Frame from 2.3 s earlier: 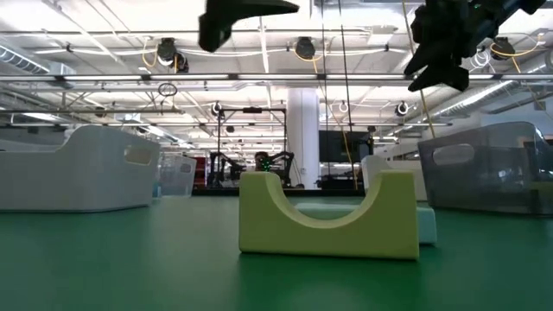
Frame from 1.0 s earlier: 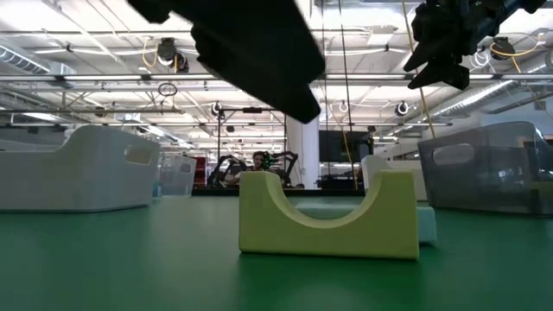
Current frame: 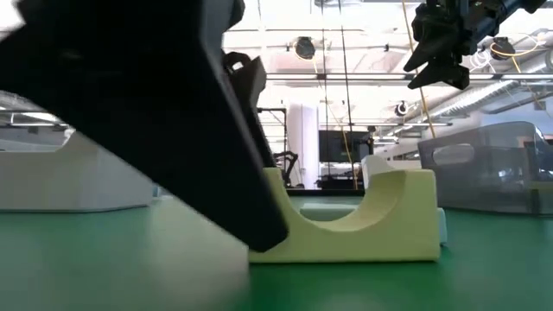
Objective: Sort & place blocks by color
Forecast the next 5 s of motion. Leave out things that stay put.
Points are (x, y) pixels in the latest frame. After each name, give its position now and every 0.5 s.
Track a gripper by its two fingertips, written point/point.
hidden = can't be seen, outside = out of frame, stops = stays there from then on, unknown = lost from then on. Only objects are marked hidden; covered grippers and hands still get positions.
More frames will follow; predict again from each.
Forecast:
green arch block: (344, 217) (371, 138) (397, 59) (402, 29) (392, 32) (382, 34) (381, 30) (382, 23) (384, 17) (377, 25) (365, 17)
robot's left gripper: (288, 225)/(279, 245) (310, 216)/(311, 227) (364, 71)/(381, 41) (388, 52)/(407, 35) (382, 45)/(402, 33) (367, 48)/(387, 38) (367, 47)/(387, 37) (373, 35)/(393, 22) (374, 31)/(394, 17) (368, 39)/(387, 24) (352, 39)/(370, 30)
robot's right gripper: (404, 68)/(408, 84) (404, 68)/(408, 84) (404, 68)/(408, 84) (404, 68)/(408, 84) (365, 24)/(367, 45) outside outside outside/(411, 7) outside/(429, 6) outside/(408, 16) outside

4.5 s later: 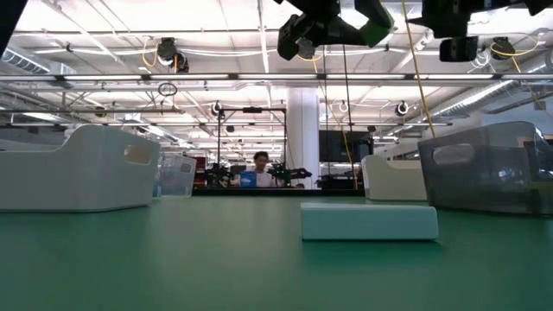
green arch block: (377, 25) (365, 17) (354, 15) (346, 32) (349, 31) (353, 32) (352, 29) (351, 34) (357, 39) (401, 53) (484, 96)
robot's left gripper: (368, 39)/(387, 24) (352, 39)/(370, 30) (347, 24)/(365, 14) (339, 39)/(357, 29) (343, 40)/(360, 29) (346, 41)/(364, 30) (346, 40)/(364, 29) (346, 42)/(364, 31) (346, 41)/(367, 29) (359, 47)/(394, 18) (346, 65)/(383, 38)
robot's right gripper: outside/(408, 16) outside (374, 11)/(374, 37) (354, 20)/(355, 44) (347, 12)/(347, 37) (346, 18)/(346, 39) (346, 14)/(346, 34) (346, 24)/(346, 41) (347, 39)/(347, 43) (376, 55)/(376, 59) (505, 100)/(506, 105)

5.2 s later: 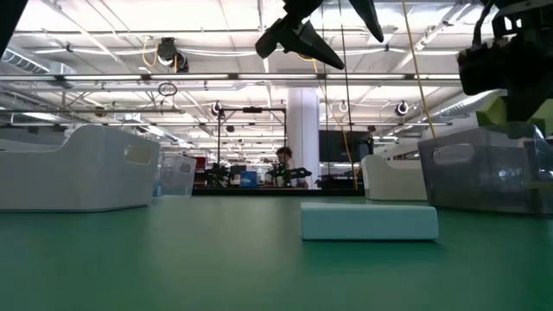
green arch block: (520, 118) (500, 194) stops
off-white block: hidden hidden hidden hidden hidden hidden hidden hidden hidden (548, 40) (414, 30)
robot's left gripper: (345, 67)/(382, 40) (344, 67)/(381, 40) (339, 72)/(376, 47) (326, 79)/(364, 57) (315, 88)/(353, 68) (300, 96)/(336, 80) (300, 95)/(337, 77) (299, 91)/(338, 71) (298, 92)/(337, 72) (299, 91)/(336, 73) (303, 92)/(341, 73)
robot's right gripper: (515, 124)/(516, 128) (516, 111)/(519, 133) outside outside/(474, 2) outside outside outside outside outside outside (410, 27)/(416, 40)

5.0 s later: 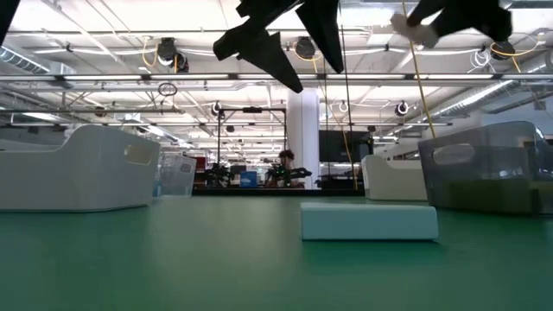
off-white block: (414, 30) (424, 84) (419, 127) (410, 147) hidden hidden hidden hidden hidden hidden hidden
robot's left gripper: (303, 92)/(341, 73) (337, 70)/(379, 38) (360, 58)/(398, 21) (364, 54)/(401, 16) (364, 55)/(401, 17) (365, 65)/(405, 21) (334, 71)/(369, 16) (350, 156)/(405, 137) (348, 177)/(399, 171) (340, 214)/(378, 233) (346, 227)/(363, 238)
robot's right gripper: (410, 27)/(416, 40) (418, 85)/(427, 86) (409, 122)/(417, 122) (411, 153)/(420, 153) (404, 160)/(419, 162) (393, 131)/(406, 140) (382, 48)/(383, 72) stops

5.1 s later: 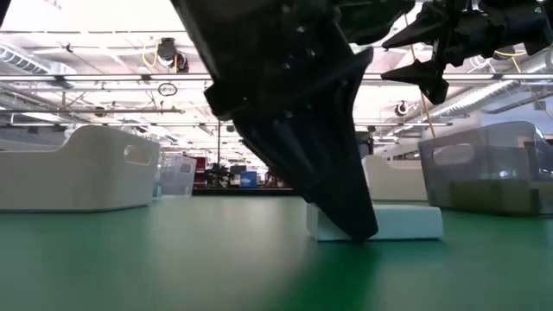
teal rectangular block: (375, 222) (361, 93) hidden (181, 39) (105, 104) hidden hidden hidden hidden hidden hidden
robot's left gripper: (348, 225)/(365, 236) (347, 108)/(361, 103) outside (175, 44)/(189, 42) (94, 104)/(107, 108) (74, 158)/(96, 164) (82, 151)/(111, 155) (170, 89)/(197, 82) (186, 76)/(209, 68) (188, 76)/(207, 68) (190, 74)/(208, 67)
robot's right gripper: (383, 45)/(382, 73) (383, 43)/(382, 72) (382, 46)/(382, 75) (379, 58)/(380, 86) (370, 50)/(371, 79) (368, 21)/(365, 52) (378, 51)/(374, 76) (437, 66)/(417, 94) outside/(476, 43) outside outside

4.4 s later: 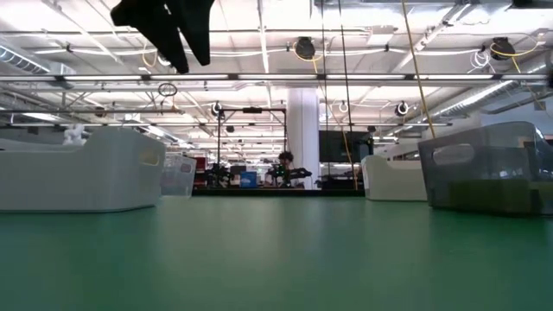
robot's left gripper: (187, 76)/(207, 68) (191, 74)/(209, 68) (185, 70)/(204, 62) (186, 70)/(206, 62) (229, 41)/(251, 18) outside outside outside outside outside outside

